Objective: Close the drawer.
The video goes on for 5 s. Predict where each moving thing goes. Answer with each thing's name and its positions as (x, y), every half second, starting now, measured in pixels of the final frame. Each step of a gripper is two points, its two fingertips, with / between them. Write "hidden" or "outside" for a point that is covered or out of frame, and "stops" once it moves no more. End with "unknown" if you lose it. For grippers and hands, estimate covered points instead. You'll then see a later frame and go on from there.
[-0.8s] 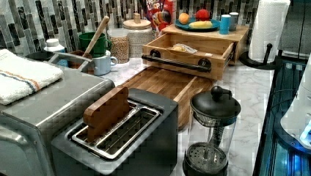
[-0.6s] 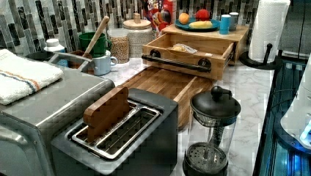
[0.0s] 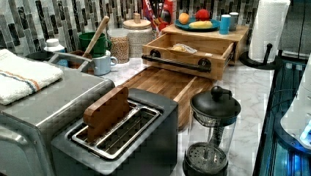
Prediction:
wooden drawer with black handle: (190, 54) (190, 54) (190, 54) (190, 54) (190, 54) (190, 54) (191, 53) (193, 52) (197, 49) (202, 44) (204, 42)
black robot gripper: (141, 14)/(159, 17) (148, 31)/(163, 27) (157, 50)/(165, 48) (164, 65)/(166, 65) (160, 69)/(162, 69) (166, 74)/(168, 74) (170, 72)/(172, 72) (175, 70)/(177, 70) (179, 65)/(181, 65) (183, 59)/(185, 59) (186, 57)/(188, 57)

